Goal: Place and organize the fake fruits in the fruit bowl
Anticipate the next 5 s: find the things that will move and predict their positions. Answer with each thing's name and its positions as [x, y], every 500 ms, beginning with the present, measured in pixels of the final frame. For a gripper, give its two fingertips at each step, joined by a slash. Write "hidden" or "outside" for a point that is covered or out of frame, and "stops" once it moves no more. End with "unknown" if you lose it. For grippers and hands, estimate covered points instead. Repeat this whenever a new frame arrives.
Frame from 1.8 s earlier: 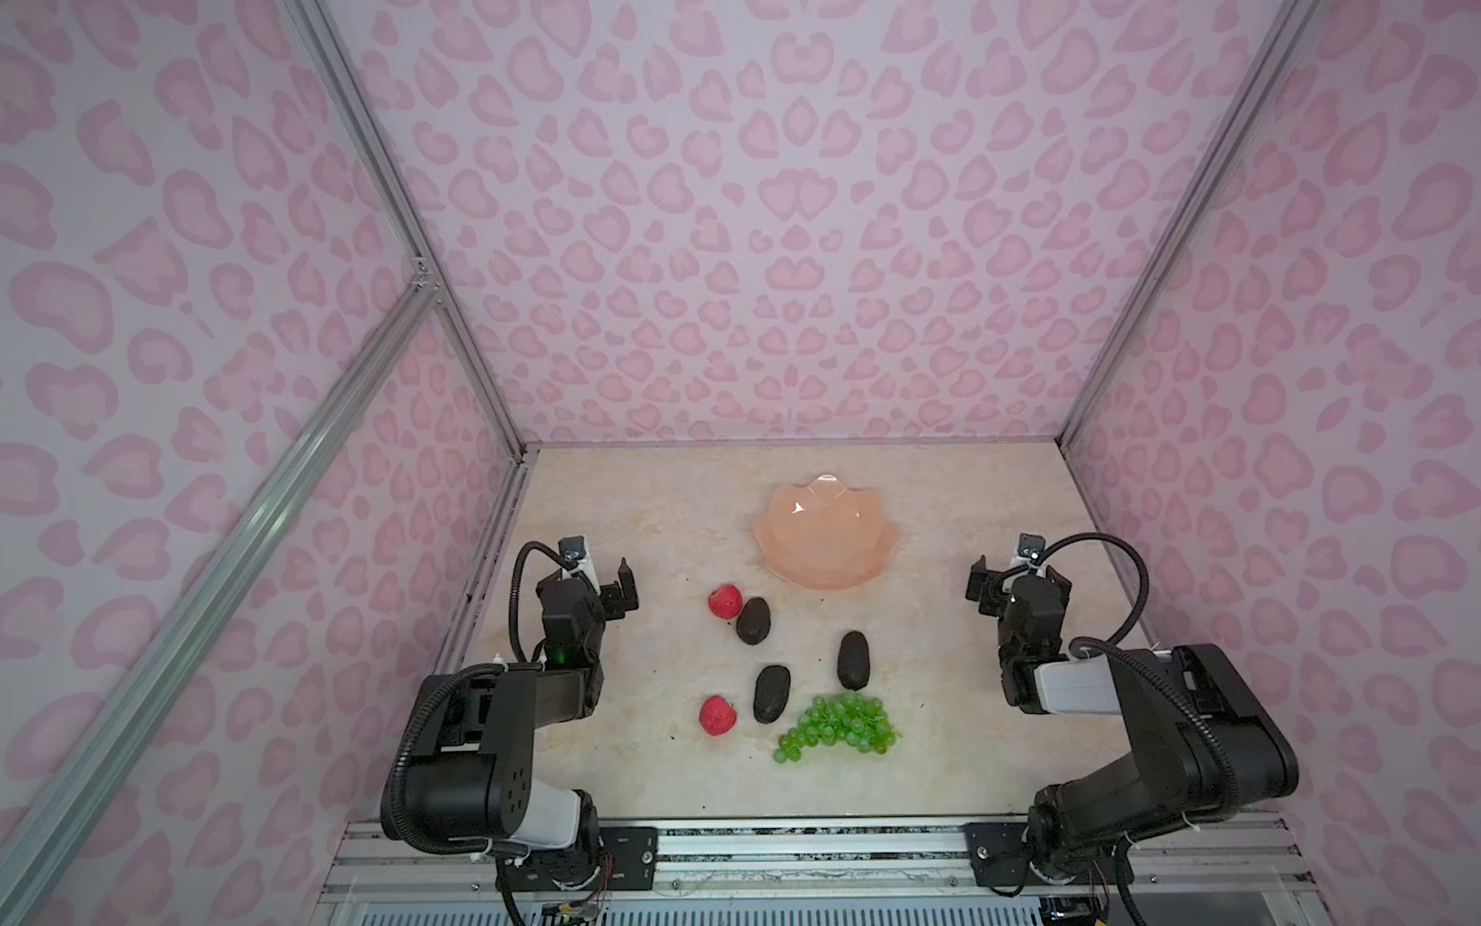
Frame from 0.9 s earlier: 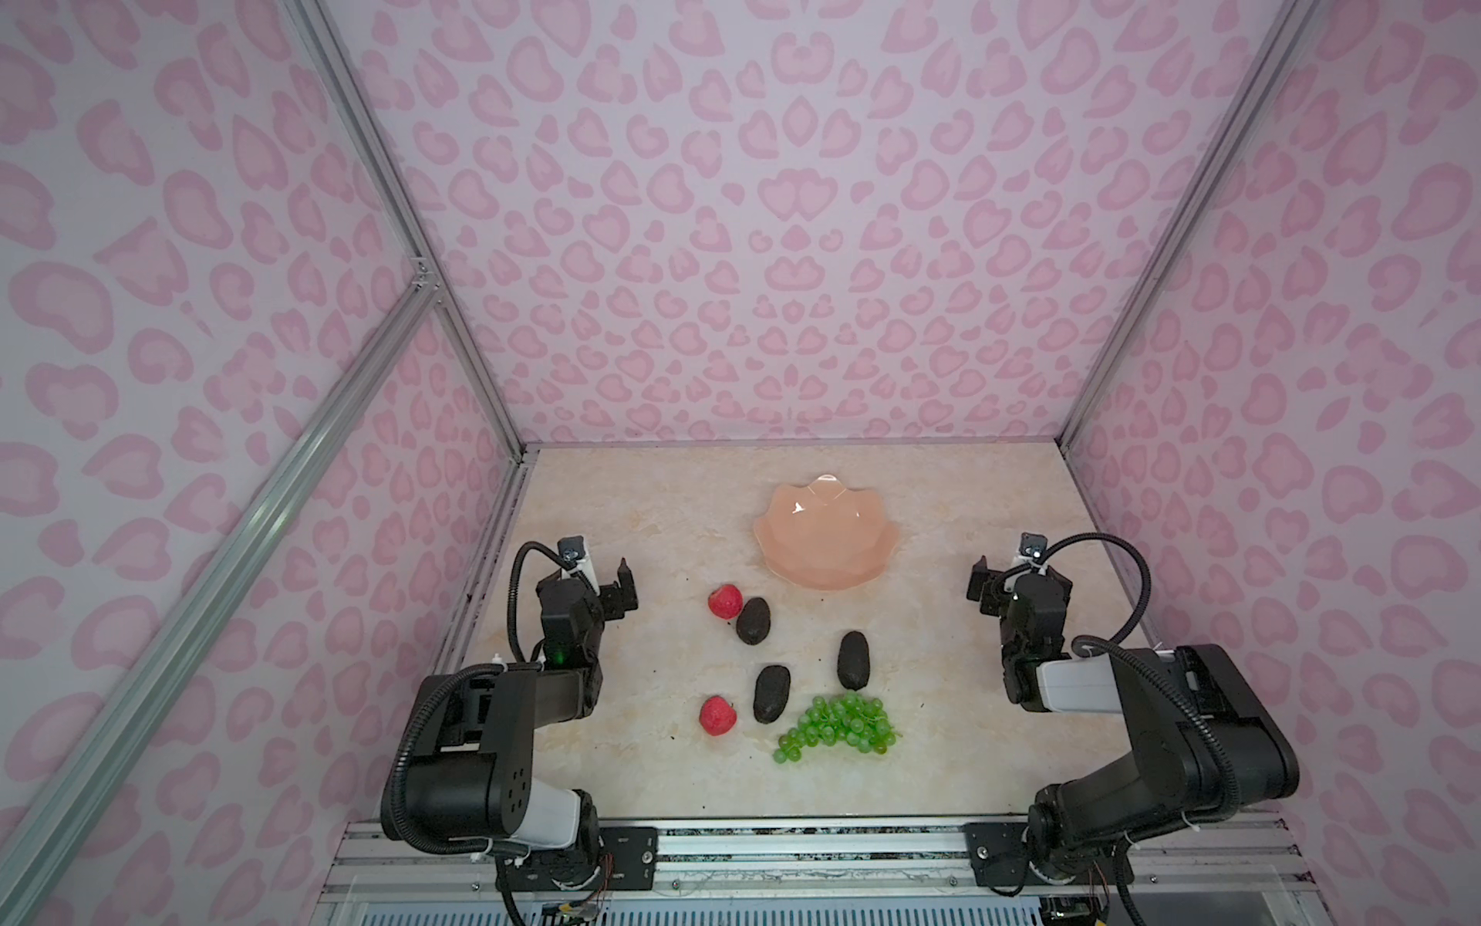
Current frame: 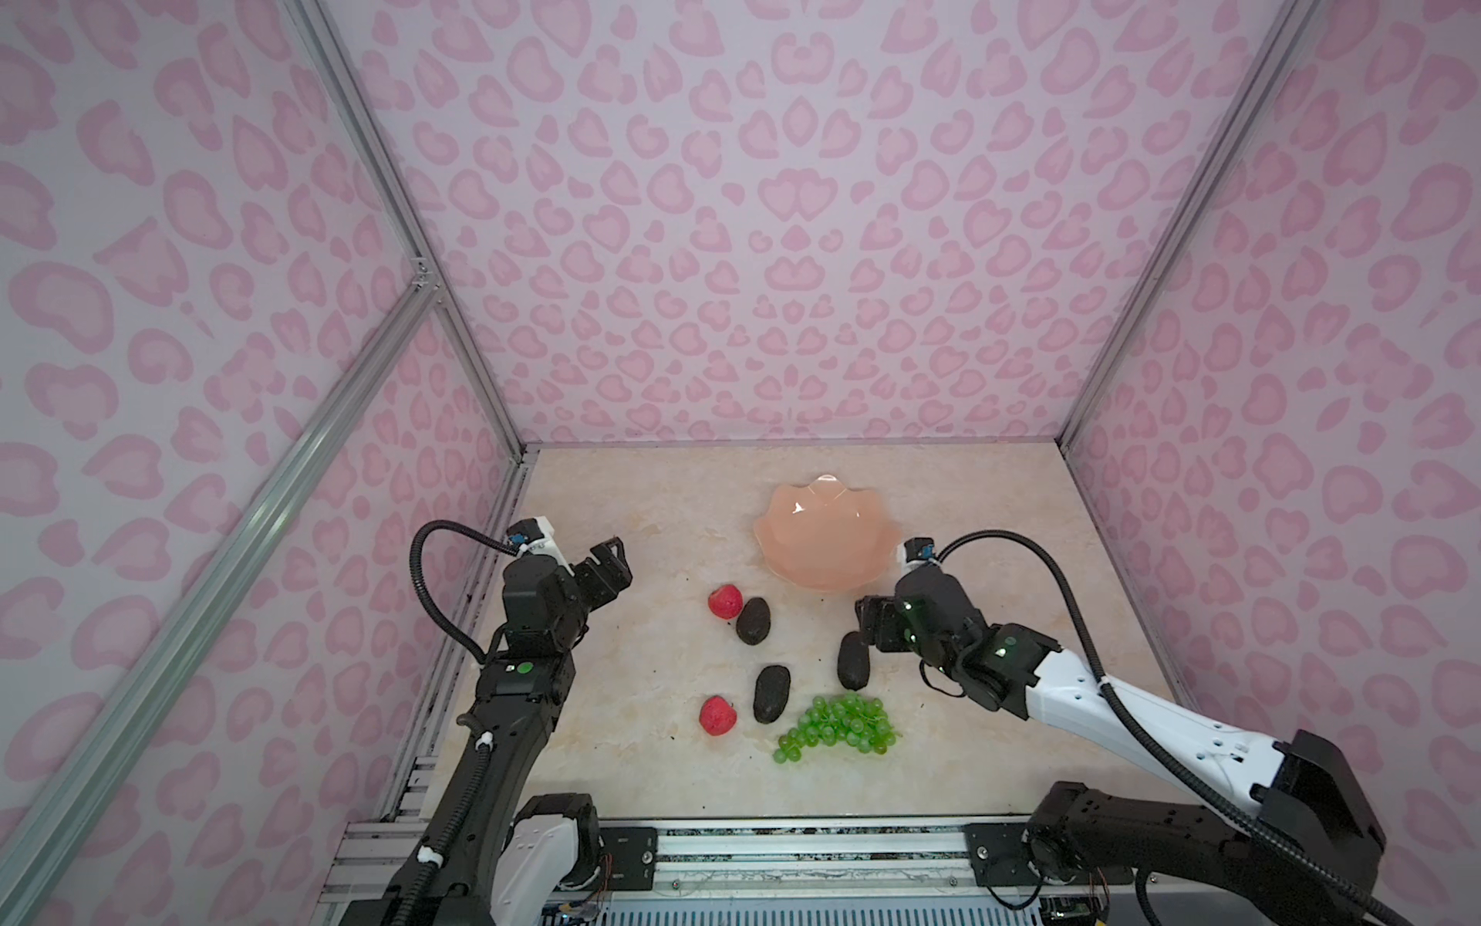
long dark avocado: [854, 660] [854, 660] [852, 580] [828, 552] [815, 541] [817, 542] [817, 542] hidden hidden hidden [782, 526]
red apple: [717, 715] [717, 715] [717, 715] [717, 715] [717, 715] hidden hidden hidden hidden hidden [812, 535]
robot's left gripper: [576, 566]/[620, 542] [581, 597]/[625, 573] [604, 640]/[648, 616] [646, 686]/[691, 668] [670, 708]/[717, 697] [684, 715]/[723, 709] [729, 627]/[756, 626] [841, 526]/[866, 532] [841, 541]/[873, 549] [808, 549]/[843, 553] [636, 548]/[690, 540]
robot's right gripper: [858, 605]/[907, 605] [841, 655]/[874, 656] [849, 571]/[877, 571] [803, 531]/[826, 527] [795, 520]/[837, 514] [831, 530]/[879, 526] [868, 545]/[917, 545] [925, 597]/[975, 605] [928, 594]/[979, 604] [918, 590]/[968, 595] [811, 641]/[855, 632]

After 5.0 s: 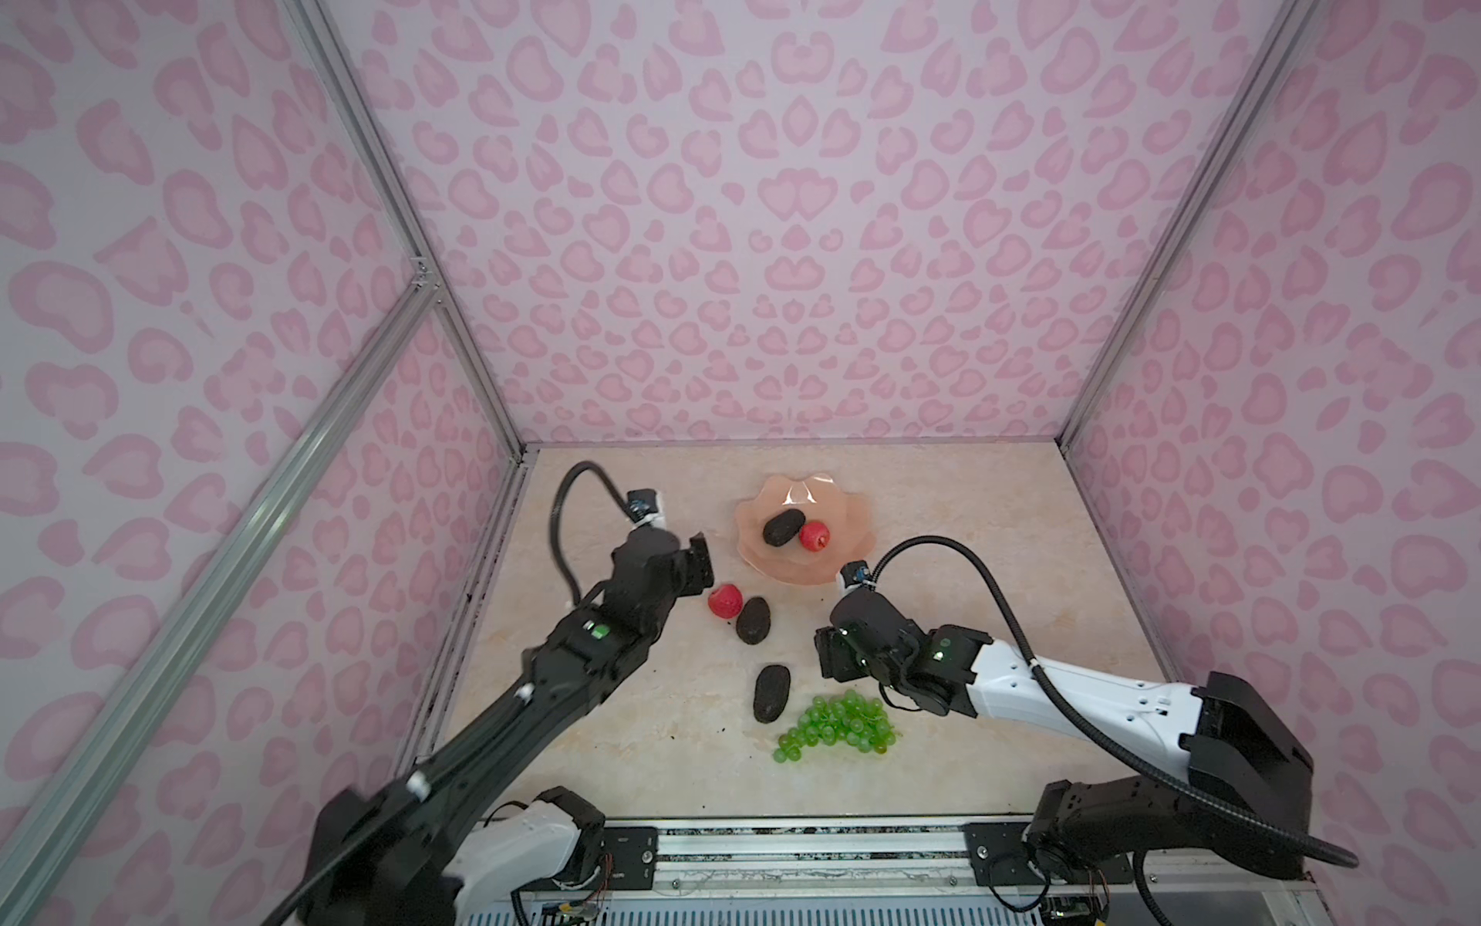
round dark avocado: [752, 620] [752, 620] [754, 620] [826, 551] [834, 537] [828, 542] stops
robot's left gripper: [652, 545]/[704, 539] [587, 614]/[641, 597] [598, 620]/[651, 605] [614, 619]/[667, 605] [620, 617]/[673, 604] [643, 612]/[694, 603] [674, 602]/[723, 595] [698, 600]/[738, 594] [709, 590]/[732, 587] [751, 491]/[775, 490] [767, 493]/[793, 493]
robot's right gripper: [817, 641]/[863, 631] [751, 635]/[792, 625] [746, 617]/[769, 612] [819, 547]/[842, 545] [826, 541]/[848, 540] [814, 544]/[834, 543] [814, 541]/[849, 541] [842, 520]/[886, 520] [872, 539]/[918, 541] [885, 580]/[929, 584] [892, 599]/[938, 604]

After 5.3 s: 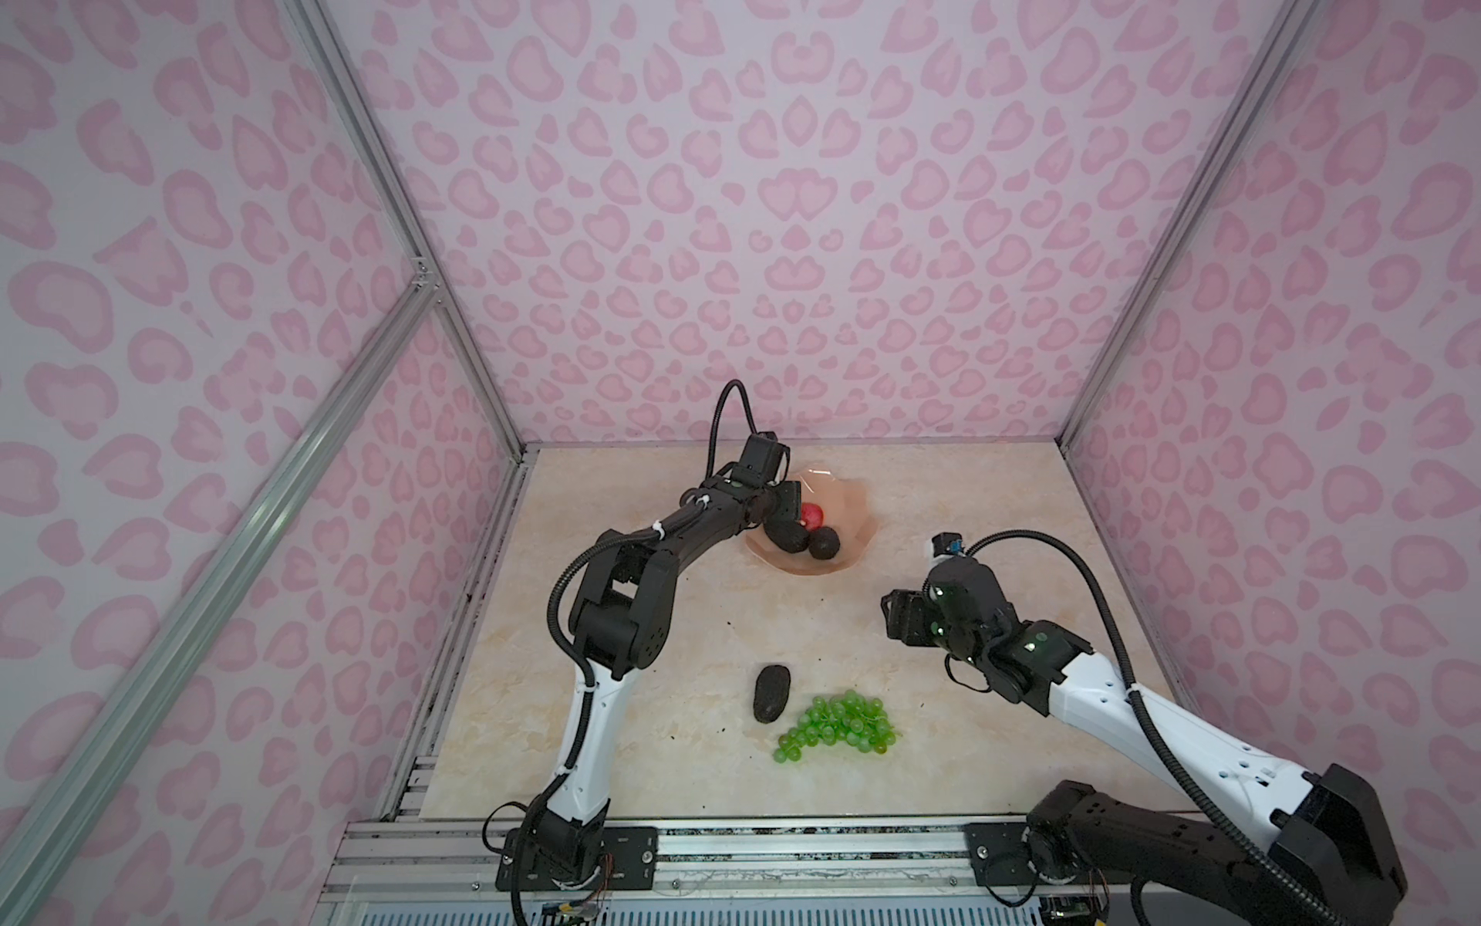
round dark avocado: [824, 544] [818, 529] [815, 524] stops
long dark avocado: [771, 692] [771, 692] [769, 692] [782, 652] [837, 504] [834, 518] [811, 540] [801, 546] stops
red apple: [808, 516] [790, 509] [781, 507] stops
robot's left gripper: [766, 499]/[799, 499] [686, 503]/[730, 496] [632, 459]/[683, 448] [605, 529]/[657, 518] [609, 578]/[658, 567] stops
robot's right gripper: [881, 603]/[926, 605] [769, 675]/[810, 658] [756, 690]/[796, 675] [767, 665]/[784, 660] [836, 487]/[857, 484] [823, 517]/[843, 514] [805, 534]/[823, 538] [793, 518]/[824, 525] [814, 623]/[860, 604] [828, 731]/[868, 700] [823, 721]/[835, 712]

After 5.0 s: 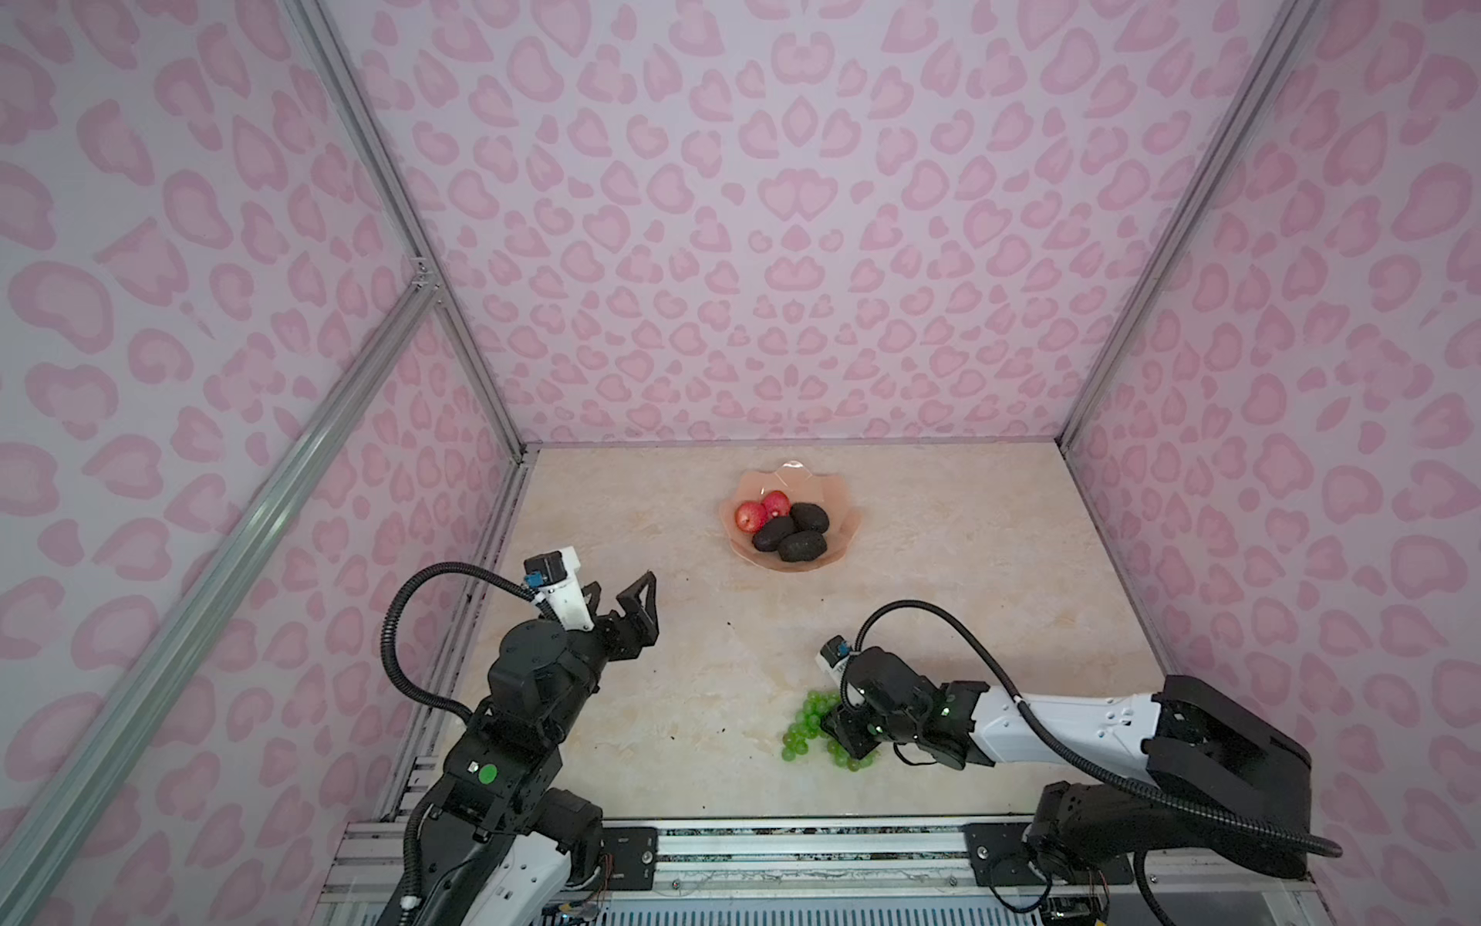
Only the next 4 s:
green grape bunch: [828, 727] [811, 626] [804, 502] stops
robot's left gripper: [600, 584]/[652, 576] [602, 583]/[654, 575] [606, 582]/[658, 574] [599, 581]/[654, 573] [585, 578]/[644, 569] [558, 589]/[622, 576] [553, 580]/[612, 568] stops
robot's right gripper: [823, 723]/[837, 713] [810, 612]/[819, 608] [798, 493]/[806, 492] [782, 500]/[814, 494] [807, 476]/[855, 466] [972, 536]/[1036, 544] [992, 569]/[1054, 580] [965, 575]/[1024, 576] [967, 566]/[1027, 568]

